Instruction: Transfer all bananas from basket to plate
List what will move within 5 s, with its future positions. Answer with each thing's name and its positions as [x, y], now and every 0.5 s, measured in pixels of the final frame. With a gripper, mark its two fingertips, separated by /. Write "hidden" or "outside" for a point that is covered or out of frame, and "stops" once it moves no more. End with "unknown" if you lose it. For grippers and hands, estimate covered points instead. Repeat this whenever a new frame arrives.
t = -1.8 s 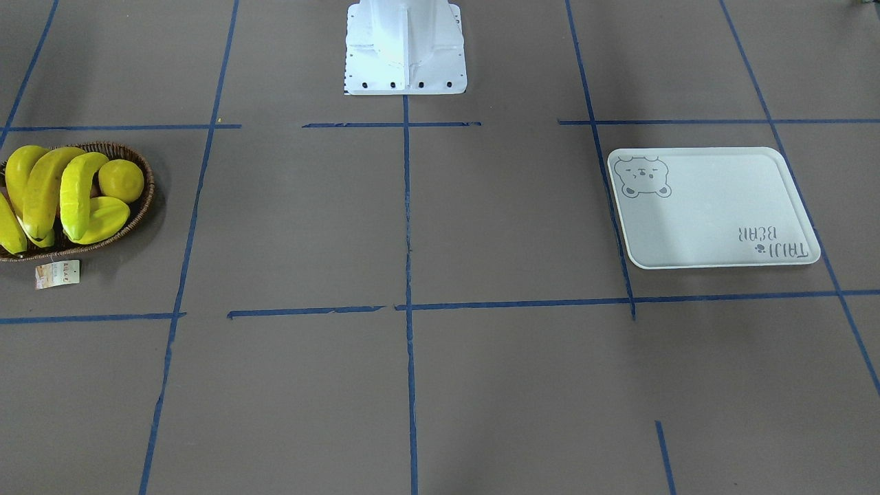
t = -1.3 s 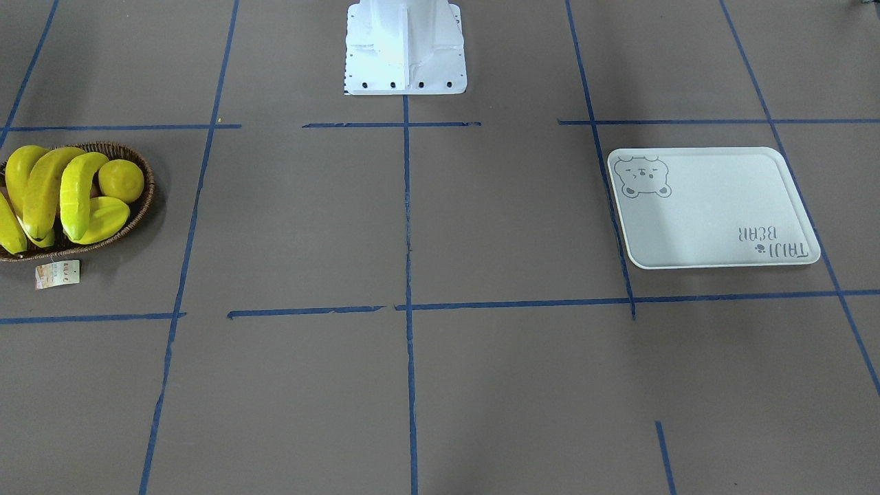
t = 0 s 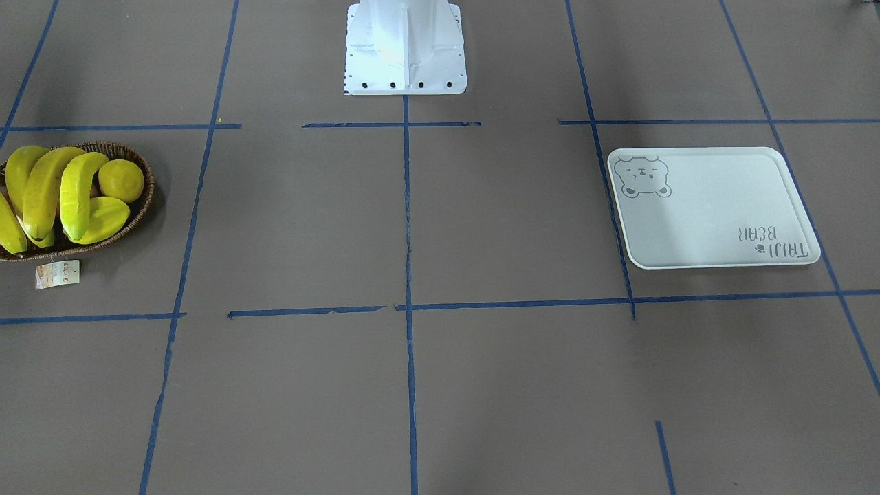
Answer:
yellow banana with short stem: [6, 224] [6, 224] [8, 224] [10, 223] [6, 229] [1, 235] hidden hidden [204, 223] [267, 206] [336, 188]
robot's left gripper: outside outside outside outside outside outside outside/[875, 141] outside/[860, 153] [826, 181]/[785, 156] [720, 187]/[683, 163] [616, 194]/[575, 177]
robot's right gripper: outside [3, 171]/outside outside outside outside outside outside [85, 181]/[65, 190] [220, 187]/[202, 195] [312, 174]/[295, 182] [379, 153]/[363, 162]

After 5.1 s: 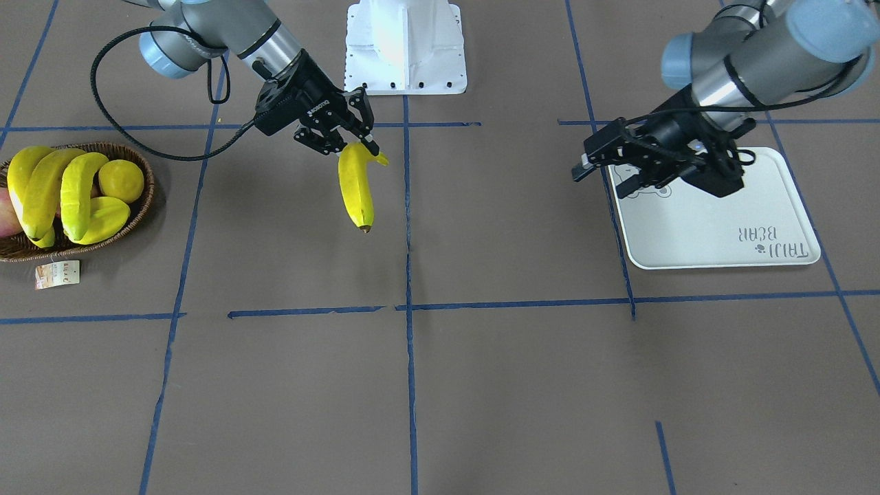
yellow banana with short stem: [356, 183] [397, 178] [426, 173] [434, 169] [435, 169] [435, 168] [451, 172] [488, 182] [525, 192] [600, 191] [677, 189]
robot's left gripper: [584, 194]/[544, 179] [491, 180]/[451, 162] [455, 170]/[414, 150] [439, 172]/[405, 157] [433, 173]/[408, 161] [427, 172]/[413, 166] [428, 172]/[414, 165] [439, 177]/[425, 172] [511, 197]/[497, 197] [609, 192]/[596, 198] [707, 188]/[692, 194]
robot's right gripper: [393, 150]/[376, 159] [432, 150]/[415, 159] [447, 141]/[431, 151] [452, 135]/[436, 146] [453, 134]/[437, 144] [452, 135]/[435, 145] [457, 125]/[422, 147] [447, 111]/[407, 138] [387, 125]/[346, 147] [311, 168]/[263, 176] [219, 168]/[164, 177]

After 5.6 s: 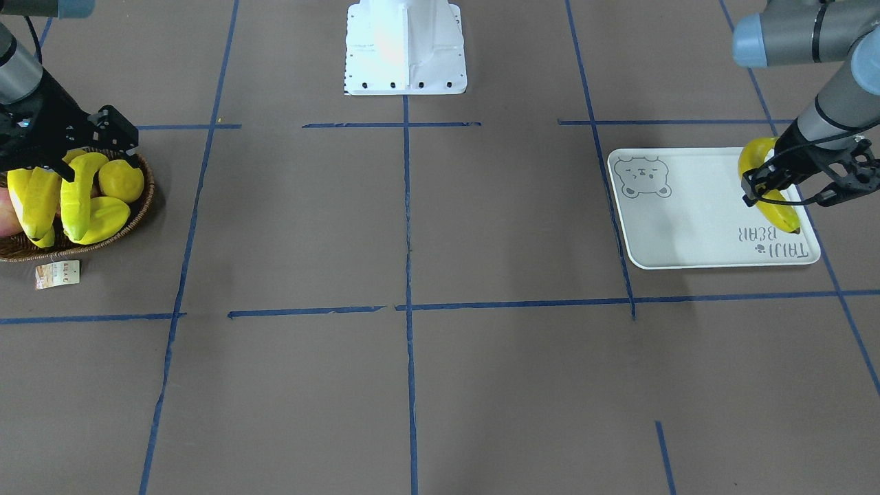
yellow banana with short stem: [765, 187] [775, 205] [782, 217] stops
bright yellow curved banana: [78, 193] [78, 193] [78, 193] [78, 193] [78, 193] [78, 193] [78, 193] [78, 193] [83, 192] [107, 189] [141, 187]
robot's left gripper: [766, 204]/[751, 209] [778, 226]/[765, 231] [786, 223]/[768, 229] [805, 211]/[771, 217] [804, 211]/[765, 211] [801, 208]/[762, 208] [802, 207]/[763, 207] [803, 207]/[763, 207] [803, 207]/[763, 207] [802, 207]/[763, 207] [790, 214]/[751, 206]
robot's right gripper: [126, 164]/[67, 177] [116, 163]/[56, 176] [115, 162]/[55, 175] [111, 157]/[50, 170] [88, 148]/[30, 158] [109, 158]/[58, 164] [107, 165]/[64, 169] [107, 171]/[68, 175] [102, 175]/[79, 178] [105, 168]/[83, 171] [129, 158]/[108, 163]

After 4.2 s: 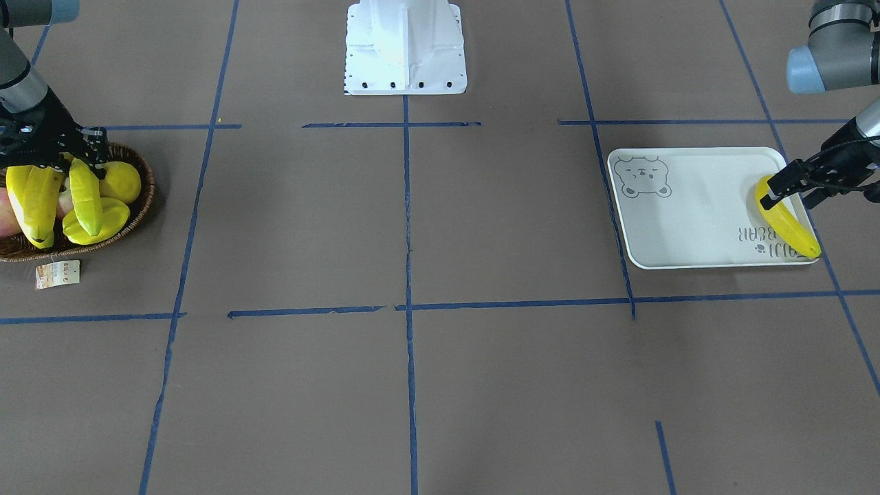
bright yellow curved banana: [85, 191] [119, 188] [153, 186] [216, 178] [308, 165] [399, 153] [426, 155] [448, 157] [447, 159] [457, 163] [468, 167]
robot's left gripper: [803, 207]/[763, 207] [800, 209]/[760, 207] [776, 218]/[736, 206] [701, 223]/[665, 209] [603, 210]/[567, 196] [526, 197]/[488, 182] [482, 184]/[443, 168] [460, 179]/[422, 166] [449, 178]/[423, 169] [447, 178]/[431, 174] [455, 183]/[441, 179]
robot's right gripper: [103, 175]/[80, 177] [108, 161]/[87, 165] [147, 162]/[127, 167] [235, 170]/[220, 178] [338, 154]/[324, 164] [411, 136]/[397, 147] [446, 137]/[431, 148] [462, 134]/[446, 145] [461, 137]/[445, 147] [461, 138]/[445, 148] [468, 124]/[429, 148]

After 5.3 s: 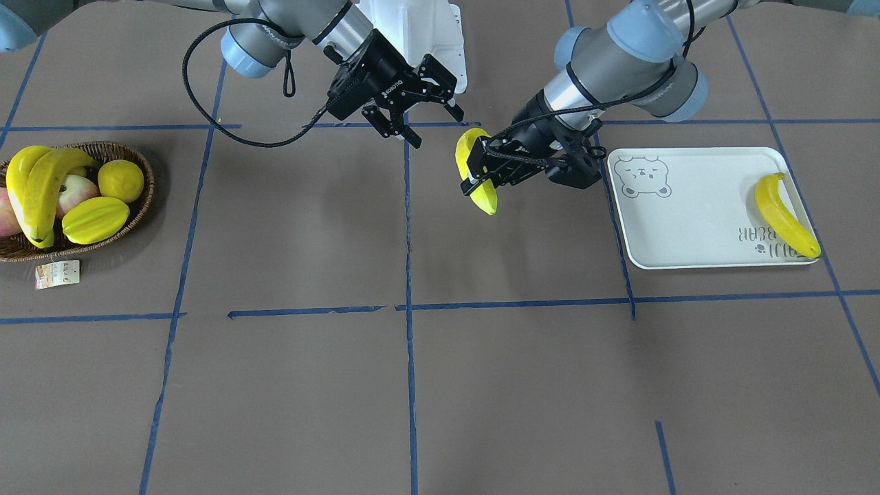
bright yellow curved banana: [474, 169] [552, 165] [630, 160] [694, 161] [713, 181] [732, 202] [748, 219] stops
robot's left gripper: [475, 193]/[460, 190] [545, 202]/[530, 203] [634, 180]/[620, 187] [722, 181]/[709, 190] [758, 218]/[750, 228] [771, 233]/[763, 243] [775, 231]/[764, 246] [774, 217]/[755, 241] [711, 204]/[684, 218] [683, 194]/[654, 204] [678, 190]/[648, 198]
robot's right gripper: [462, 120]/[423, 145] [434, 125]/[392, 144] [370, 130]/[321, 135] [284, 136]/[229, 141] [249, 134]/[193, 140] [248, 134]/[192, 140] [245, 135]/[188, 141] [216, 130]/[159, 135] [145, 113]/[84, 120] [95, 128]/[35, 131] [79, 157]/[24, 154]

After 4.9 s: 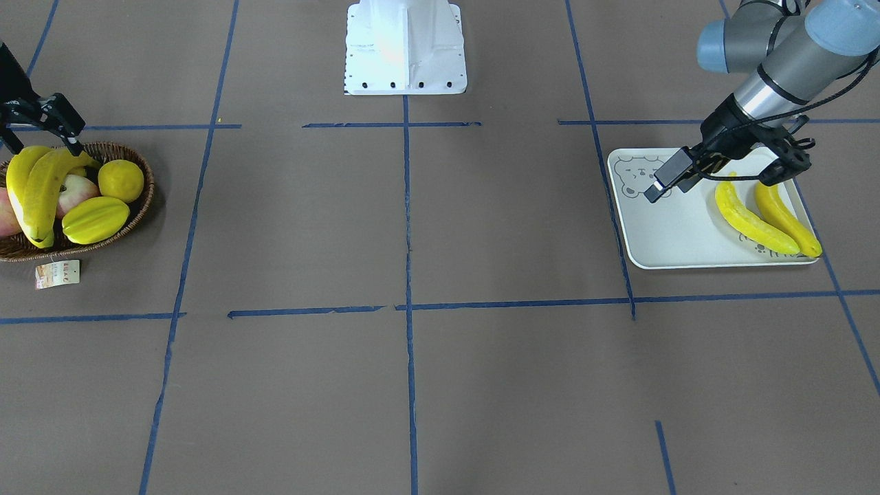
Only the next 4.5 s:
large dull yellow banana: [45, 190] [45, 190] [45, 190] [45, 190] [46, 190] [47, 191] [61, 190] [91, 188] [122, 186] [210, 181]
robot's left gripper: [679, 191]/[649, 200] [676, 189]/[646, 197] [673, 188]/[642, 196] [669, 187]/[639, 196] [669, 187]/[638, 196] [669, 187]/[638, 195] [669, 187]/[638, 196] [655, 186]/[625, 194] [608, 190]/[575, 194] [555, 185]/[519, 181]
robot's right gripper: [78, 153]/[23, 152] [82, 161]/[30, 156] [87, 162]/[43, 159] [85, 165]/[53, 162] [86, 166]/[55, 163] [85, 169]/[63, 167] [77, 156]/[54, 154] [84, 142]/[60, 141] [152, 153]/[129, 155] [253, 146]/[233, 152]

